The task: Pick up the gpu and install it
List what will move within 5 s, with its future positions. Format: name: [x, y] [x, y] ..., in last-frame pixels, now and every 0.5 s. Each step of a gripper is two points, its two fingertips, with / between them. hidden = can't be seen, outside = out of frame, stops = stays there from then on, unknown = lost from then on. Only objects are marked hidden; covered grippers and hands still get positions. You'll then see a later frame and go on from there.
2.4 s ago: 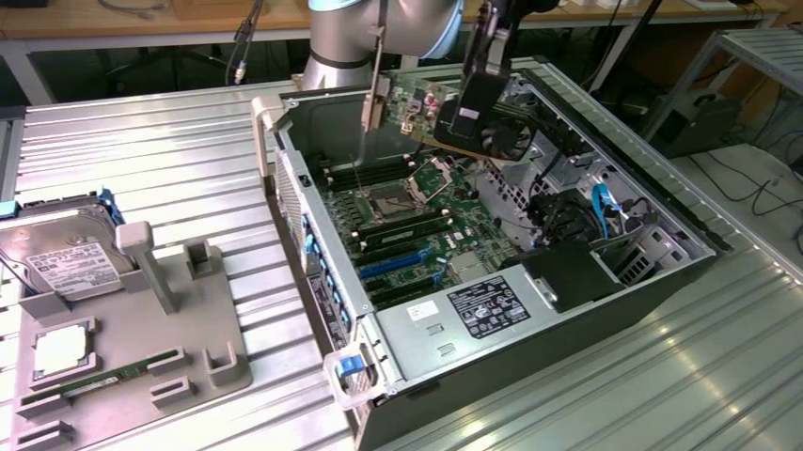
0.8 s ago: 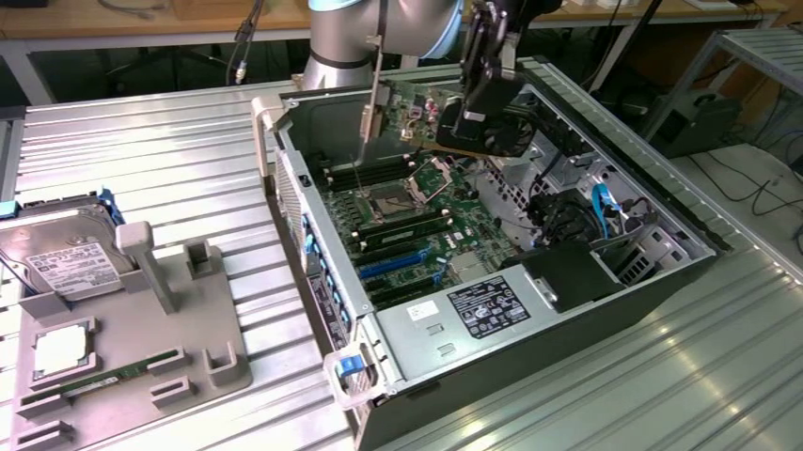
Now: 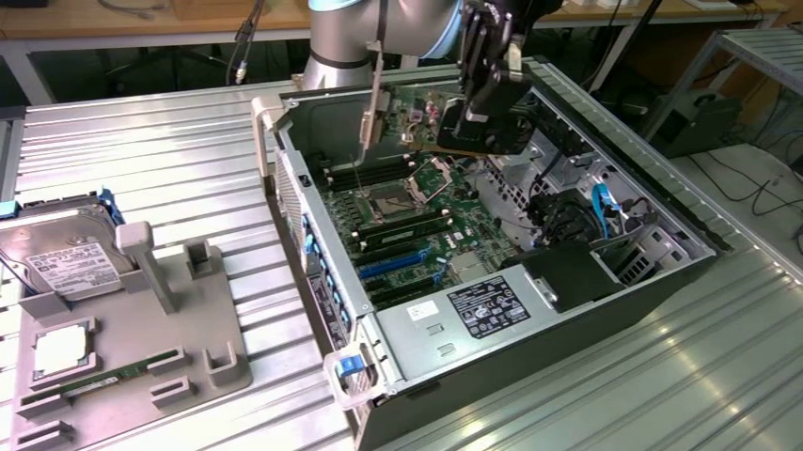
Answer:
graphics card with black fan: [452, 123] [451, 126] [450, 129] [449, 132] [448, 135] [446, 137] [445, 140] [443, 142] [441, 145] stops
gripper: [462, 123]/[465, 135] [461, 125]/[466, 136] [459, 129]/[465, 141] [459, 136]/[466, 147] [458, 135]/[465, 147] [457, 135]/[465, 147] [455, 138]/[464, 150] [453, 138]/[462, 150] [450, 141]/[458, 153] stops

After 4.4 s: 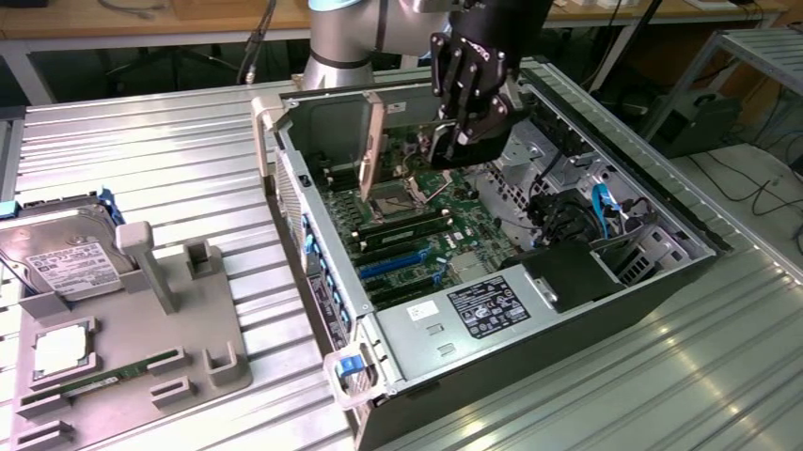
graphics card with black fan: [439, 147] [439, 148] [439, 150] [439, 151] [437, 156] [433, 161] [427, 166] [425, 171] [422, 176] [420, 182] [417, 187]
gripper: [447, 143]/[455, 155] [446, 146]/[455, 157] [446, 145]/[454, 156] [447, 144]/[455, 155] [445, 150]/[453, 161] [440, 155]/[448, 166] [434, 160]/[441, 170] [433, 164]/[441, 175] [428, 170]/[436, 181] [424, 176]/[431, 187] [422, 182]/[429, 193]

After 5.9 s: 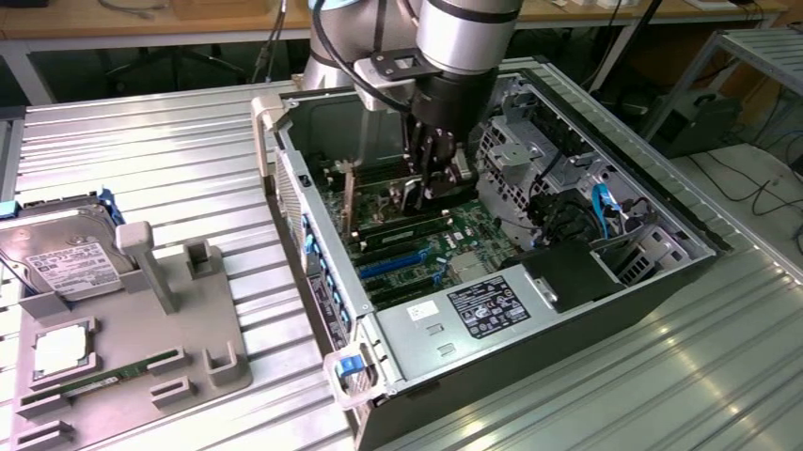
graphics card with black fan: [414, 198] [416, 202] [415, 207] [413, 212] [409, 218] [407, 223] [406, 229] [405, 234] [403, 237] stops
gripper: [419, 192]/[425, 204] [418, 197]/[424, 208] [421, 203]/[427, 214] [420, 208]/[426, 219] [416, 215]/[422, 226] [413, 221]/[419, 232] [413, 227]/[419, 238] [411, 231]/[417, 242] [408, 234]/[414, 245] [406, 238]/[412, 249] [403, 240]/[409, 251]

